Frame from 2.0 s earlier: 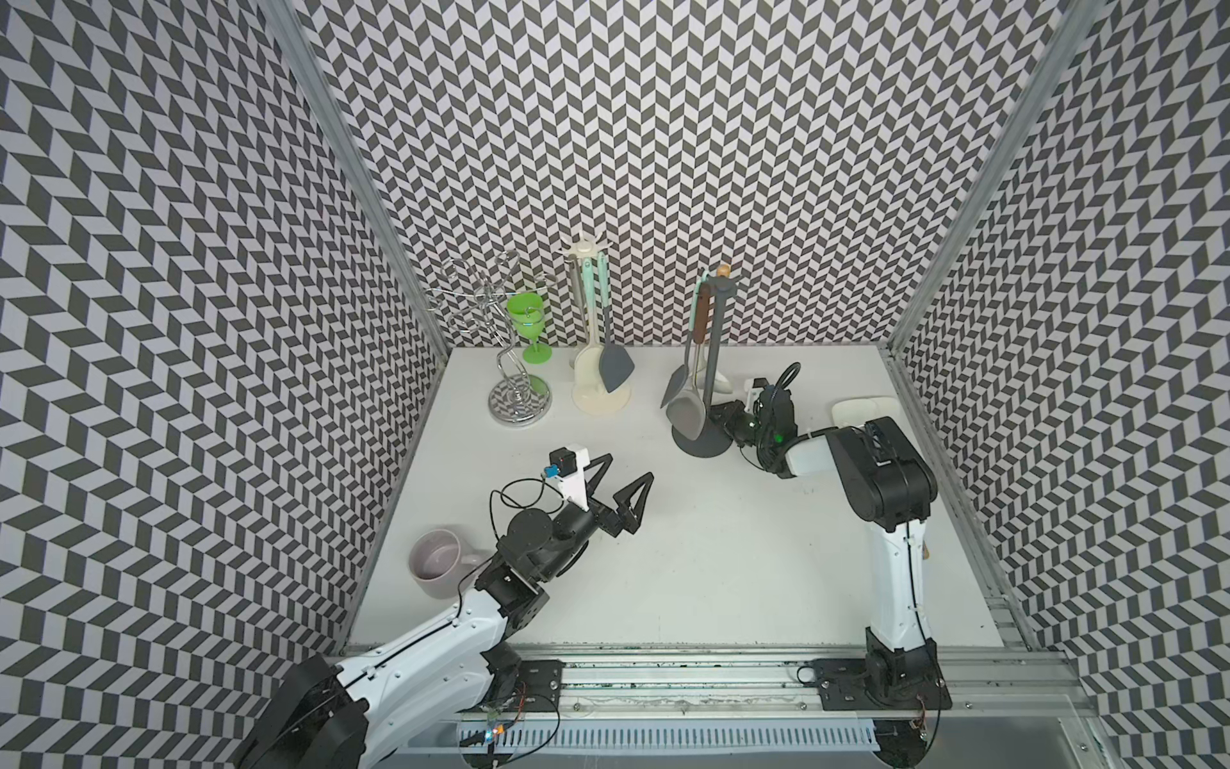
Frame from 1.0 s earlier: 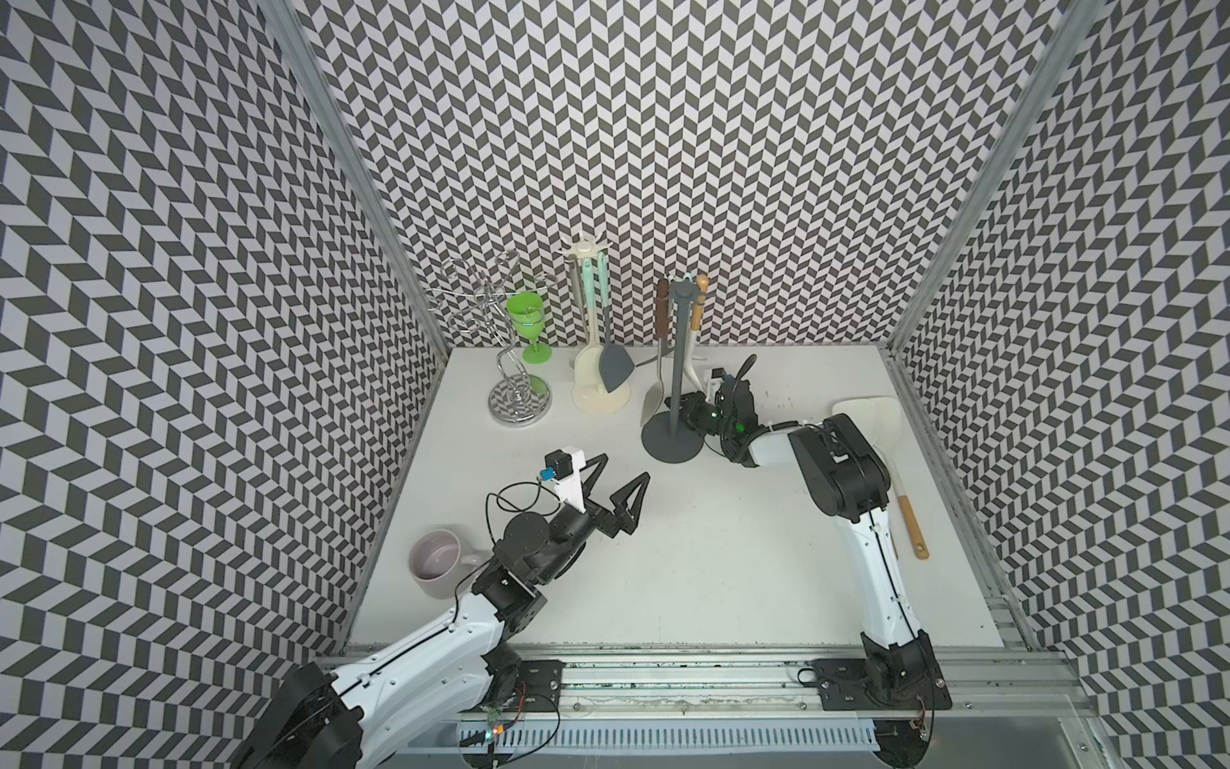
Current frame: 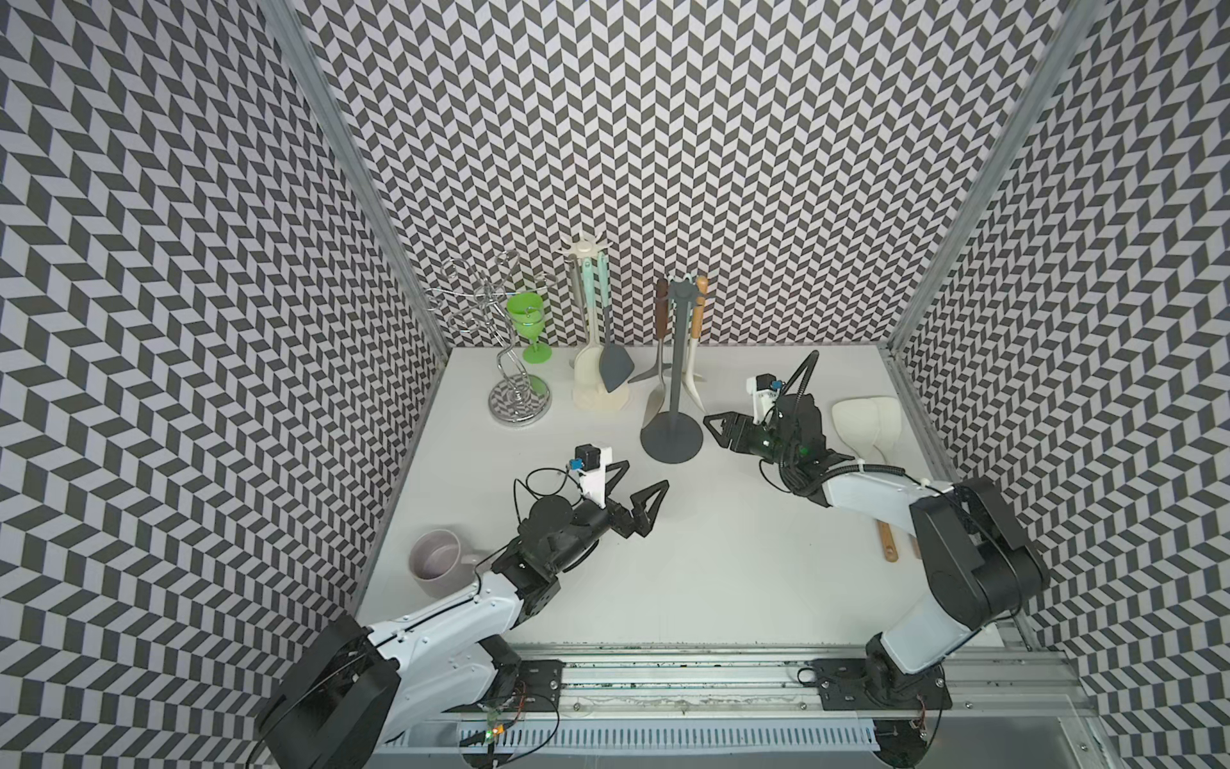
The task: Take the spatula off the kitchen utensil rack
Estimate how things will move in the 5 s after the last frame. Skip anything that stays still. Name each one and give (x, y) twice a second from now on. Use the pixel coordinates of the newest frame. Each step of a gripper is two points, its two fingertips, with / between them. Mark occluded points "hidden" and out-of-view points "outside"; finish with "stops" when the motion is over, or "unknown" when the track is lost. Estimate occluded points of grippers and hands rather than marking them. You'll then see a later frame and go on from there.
cream spatula with wooden handle: (694, 354) (693, 354) (692, 354) (693, 354) (698, 354) (711, 361) (733, 379) (742, 403) (700, 447) (685, 477) (682, 486)
left gripper: (628, 463)/(669, 483) (642, 462)/(681, 483) (648, 460)/(687, 481) (645, 457)/(686, 477) (643, 456)/(684, 477) (639, 455)/(680, 477) (633, 454)/(675, 477) (626, 454)/(669, 477) (618, 456)/(658, 476) (614, 459)/(642, 471) (619, 464)/(635, 471)
right gripper: (703, 417)/(715, 436) (699, 376)/(711, 403) (692, 349)/(705, 379) (687, 344)/(698, 372) (691, 344)/(699, 367) (702, 351)/(708, 370) (722, 369)/(728, 387) (727, 392)/(733, 409) (677, 438)/(685, 450) (648, 467)/(656, 477) (643, 475)/(648, 485)

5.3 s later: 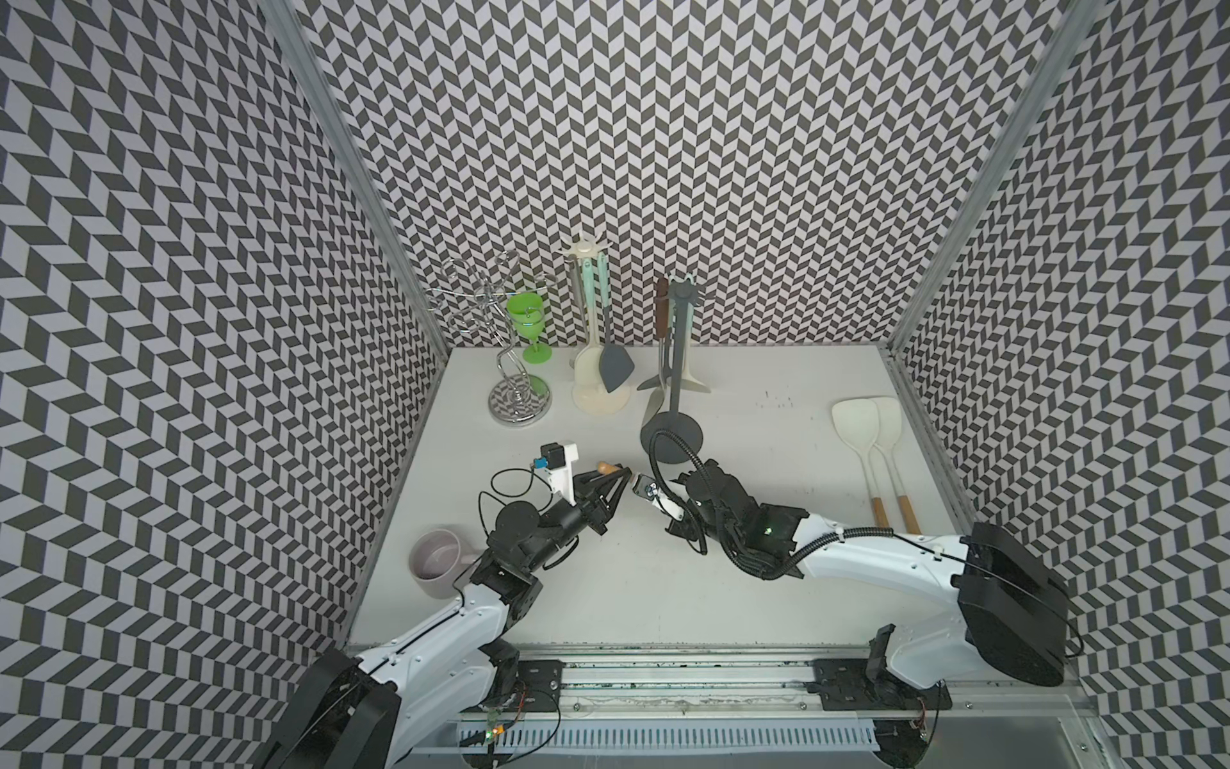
cream spatula with wooden handle: (680, 492) (681, 493) (685, 498) (685, 503) (678, 502) (676, 504) (675, 504) (683, 495) (721, 473) (791, 462) (834, 458)
left gripper: (623, 467)/(630, 471) (624, 466)/(632, 472) (630, 473)/(640, 479) (647, 488)/(658, 496) (665, 508)/(675, 515) (670, 516)/(682, 526) (675, 525)/(690, 537) (670, 525)/(694, 546) (635, 491)/(688, 538) (639, 474)/(688, 509) (632, 463)/(676, 492)
right gripper: (640, 481)/(644, 490) (647, 472)/(645, 493) (682, 464)/(657, 493) (710, 467)/(672, 486) (688, 461)/(665, 488) (682, 480)/(661, 501) (676, 496)/(658, 513) (682, 501)/(669, 511) (725, 484)/(714, 486) (797, 483)/(785, 485) (840, 481)/(828, 483)

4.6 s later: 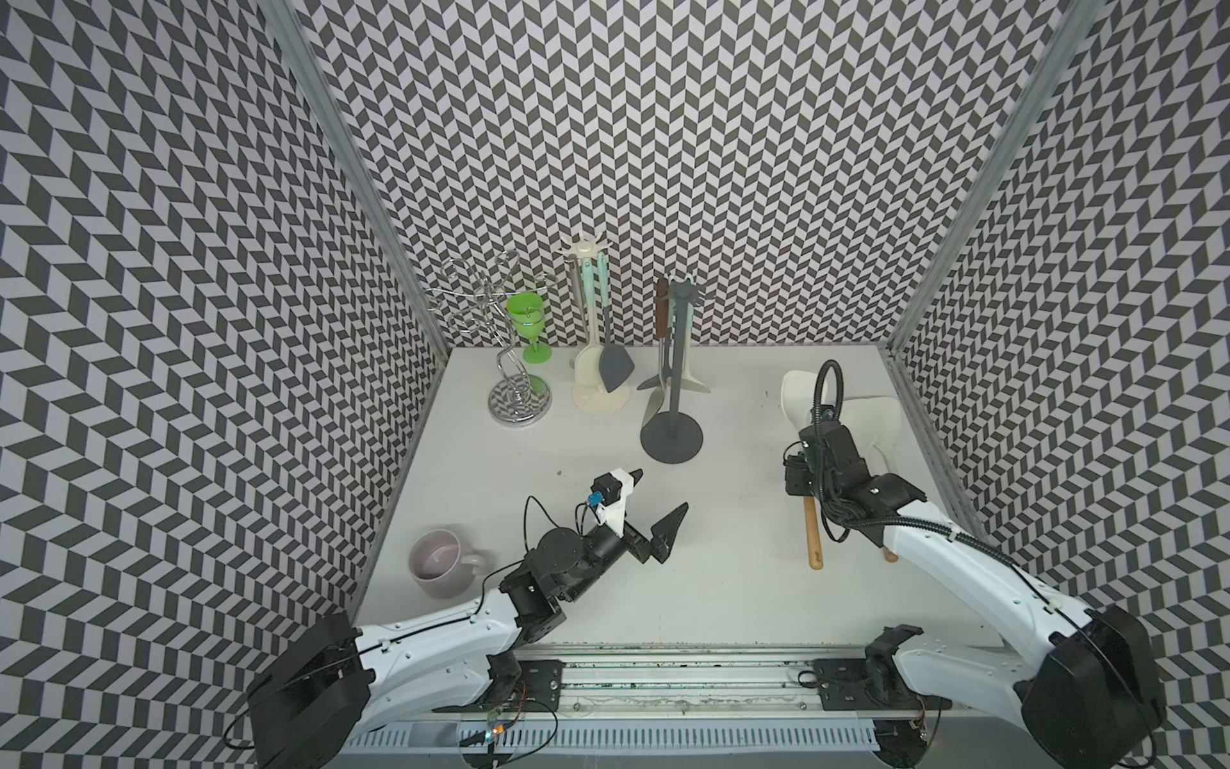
cream spatula with wooden handle: (805, 459) (836, 461) (844, 474) stops
left gripper: (640, 471)/(688, 504) (630, 463)/(675, 490) (623, 460)/(667, 483) (623, 461)/(667, 484) (623, 461)/(665, 484) (623, 461)/(665, 484) (620, 461)/(662, 484) (609, 460)/(652, 484) (610, 466)/(656, 489) (626, 469)/(671, 490) (630, 465)/(674, 481)
right gripper: (811, 483)/(799, 484) (842, 483)/(831, 485) (851, 493)/(840, 495) (852, 498)/(840, 500) (855, 495)/(838, 497) (856, 493)/(837, 495) (860, 470)/(833, 470) (858, 438)/(836, 457) (827, 427)/(826, 468) (774, 418)/(792, 459) (732, 378)/(756, 417)

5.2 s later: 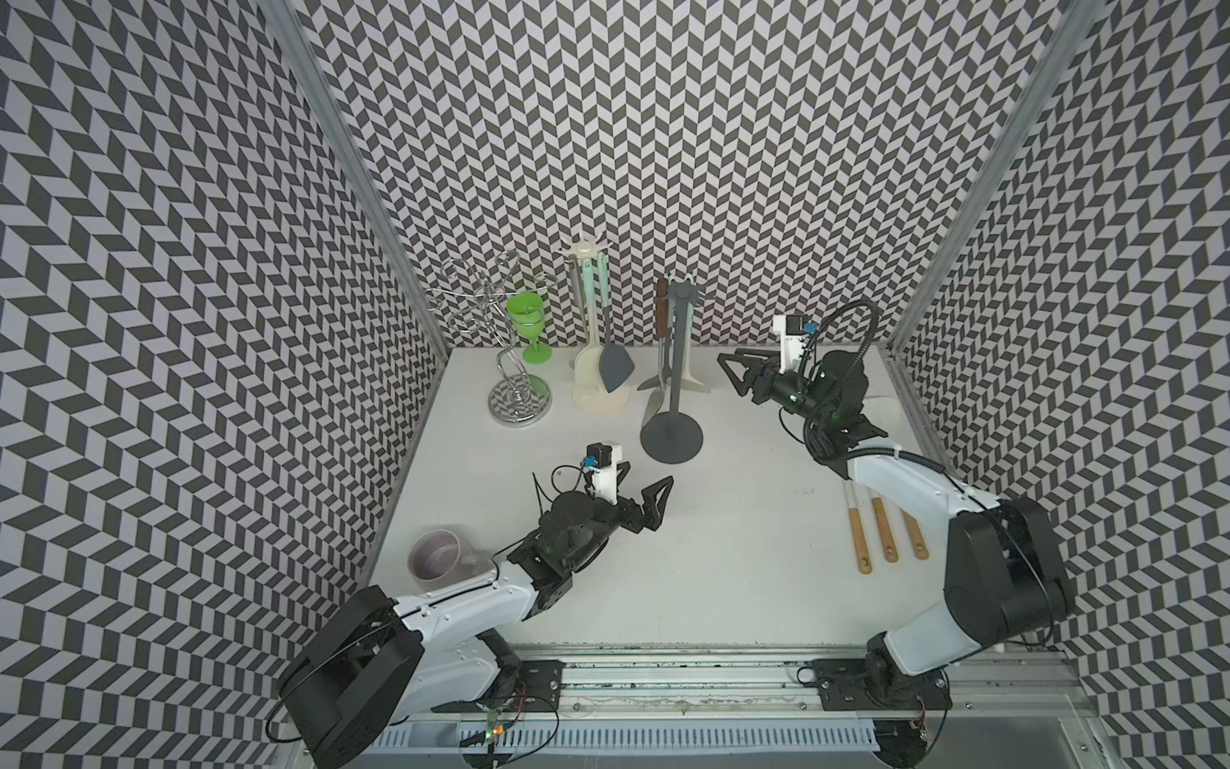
cream spatula with mint handle: (686, 346) (686, 346) (686, 346) (686, 346) (687, 345) (690, 345) (692, 346) (699, 342) (706, 344) (712, 345) (719, 346)
left gripper: (628, 463)/(673, 477) (609, 463)/(652, 475) (601, 465)/(645, 475) (621, 461)/(664, 476) stops
right gripper: (719, 356)/(742, 394) (673, 340)/(698, 377) (684, 351)/(709, 386) (688, 335)/(711, 370) (687, 334)/(704, 363) (687, 336)/(698, 358) (688, 336)/(696, 354) (693, 333)/(700, 350) (698, 333)/(704, 350) (705, 338)/(710, 354) (711, 342)/(715, 358)

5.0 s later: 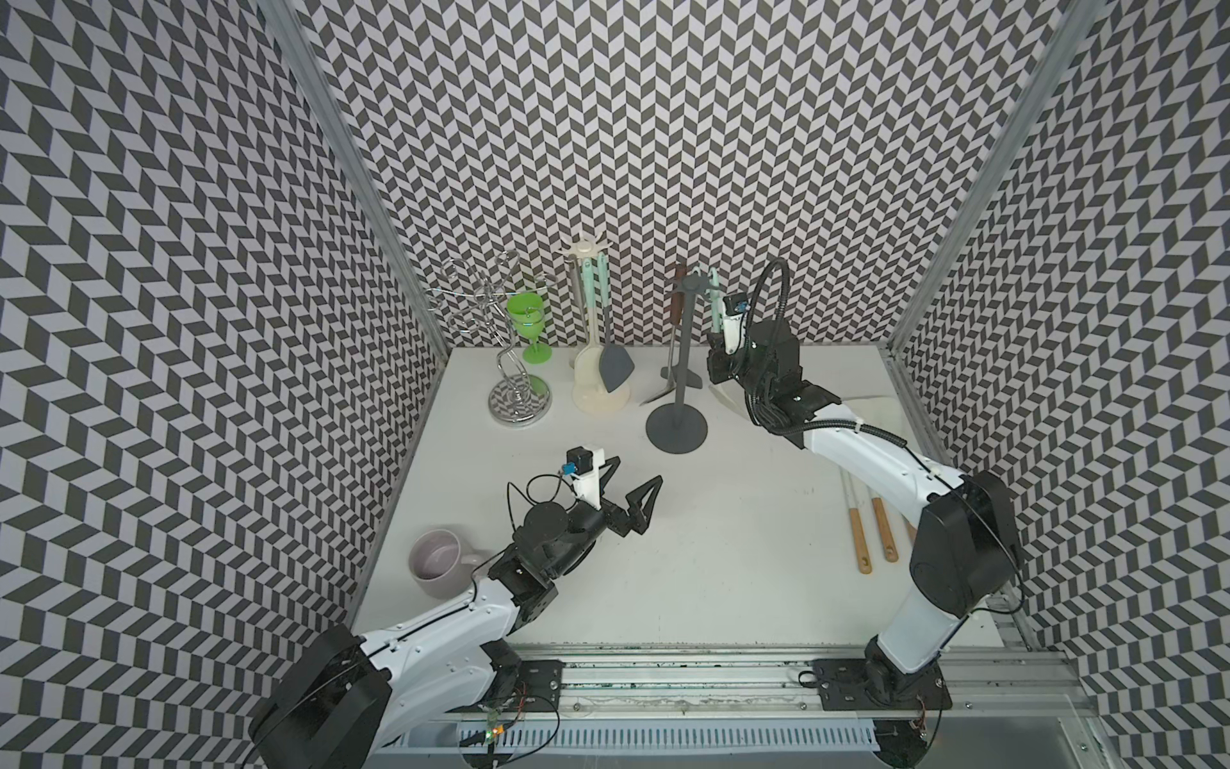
cream spatula with mint handle: (719, 346) (728, 339) (738, 334) (748, 336) (763, 347) (777, 357) (762, 390) (730, 438) (703, 481) (703, 496) (700, 499)
right gripper: (711, 342)/(715, 358) (721, 337)/(723, 352) (730, 331)/(732, 346) (741, 332)/(743, 347) (756, 342)/(758, 356) (770, 352)/(772, 365) (750, 382)/(751, 395) (706, 426)/(705, 438) (668, 468)/(666, 480) (654, 495)/(652, 509) (650, 501)/(648, 515)

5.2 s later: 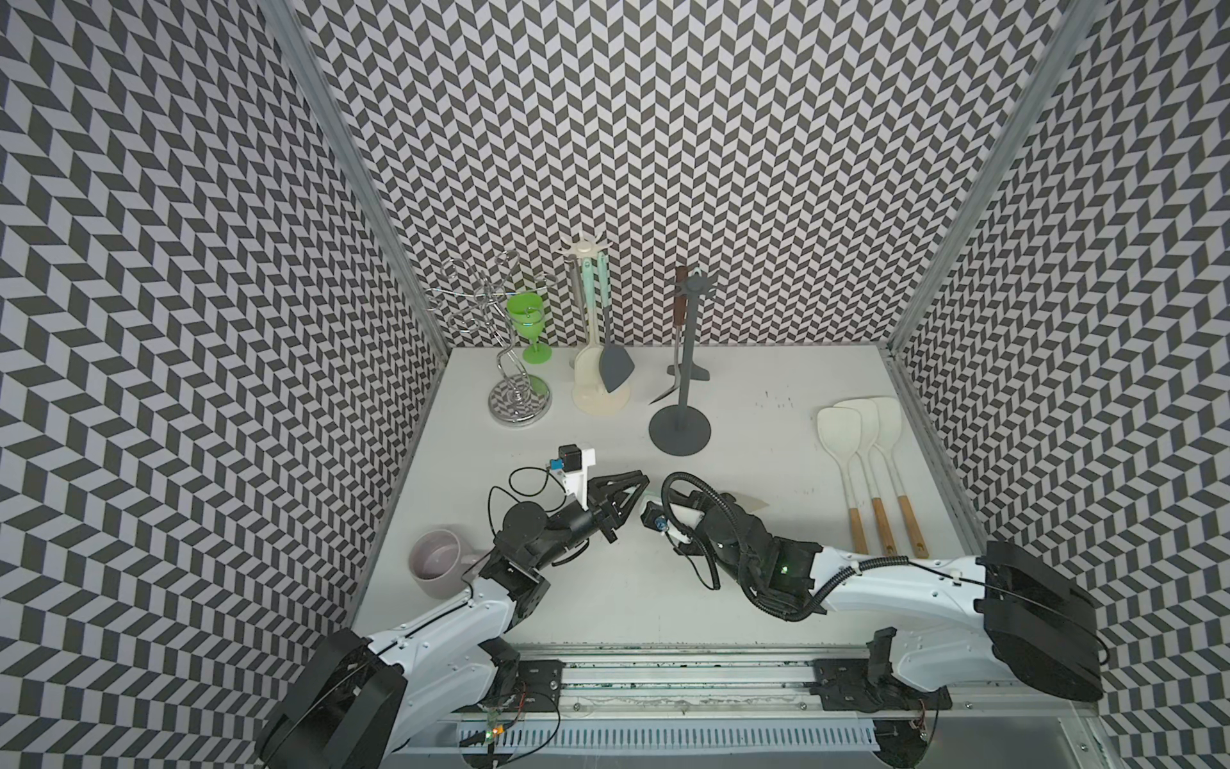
cream spatula with mint handle: (700, 500) (696, 498) (689, 498) (680, 500) (675, 502) (676, 505) (681, 504) (687, 498) (723, 474) (785, 476) (805, 471)
left gripper: (640, 471)/(648, 479) (634, 467)/(642, 473) (637, 474)/(646, 481) (649, 487)/(659, 494) (655, 494)/(665, 502) (663, 504)/(674, 512) (672, 515)/(682, 524) (673, 518)/(693, 538) (650, 493)/(701, 541) (628, 471)/(678, 504) (627, 469)/(675, 500)
right gripper: (648, 504)/(646, 517) (653, 494)/(646, 511) (678, 462)/(647, 488) (703, 451)/(665, 465) (703, 452)/(673, 476) (690, 472)/(666, 496) (686, 496)/(668, 509) (690, 504)/(676, 509) (727, 483)/(715, 484) (789, 488)/(778, 490) (811, 488)/(799, 490)

